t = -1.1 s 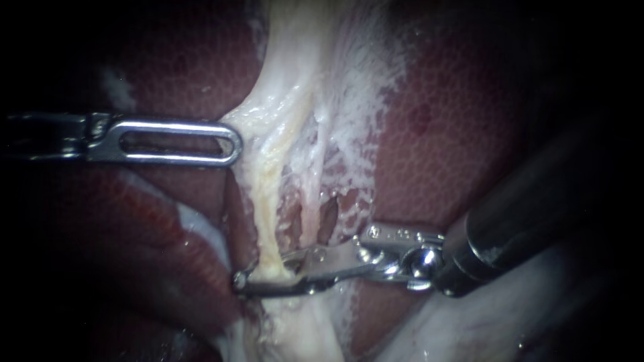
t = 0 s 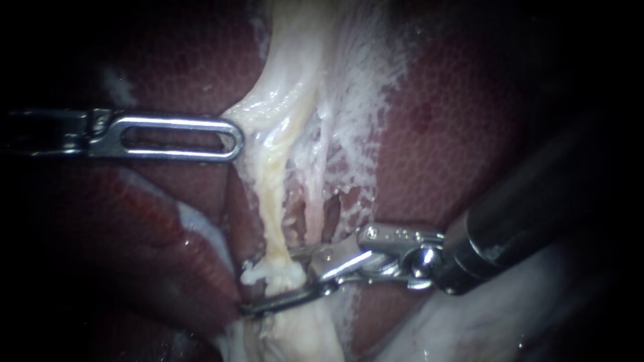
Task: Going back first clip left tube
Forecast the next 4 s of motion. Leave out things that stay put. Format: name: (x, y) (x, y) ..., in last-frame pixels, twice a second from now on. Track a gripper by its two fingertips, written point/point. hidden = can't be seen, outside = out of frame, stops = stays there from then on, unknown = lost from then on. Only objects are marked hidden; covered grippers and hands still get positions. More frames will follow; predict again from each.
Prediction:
white surgical clip: (274, 273) (278, 273) (280, 270) (279, 272) (279, 272) (280, 273) (282, 274) (289, 275) (294, 277)
pale gallbladder neck with duct: (286, 114) (286, 114) (286, 114) (286, 114) (286, 114) (287, 116) (289, 118) (296, 124) (301, 129)
left gripper: (243, 141)/(238, 138) (243, 140)/(239, 138) (243, 140)/(240, 138) (243, 140)/(239, 138) (243, 141)/(239, 139) (244, 142)/(240, 140) (249, 146)/(245, 143) (266, 160)/(266, 155) (280, 171)/(283, 165)
right gripper: (247, 266)/(243, 311) (247, 254)/(250, 310) (259, 240)/(267, 302) (318, 208)/(322, 273) (396, 169)/(403, 241) (405, 161)/(414, 235) (398, 162)/(407, 236) stops

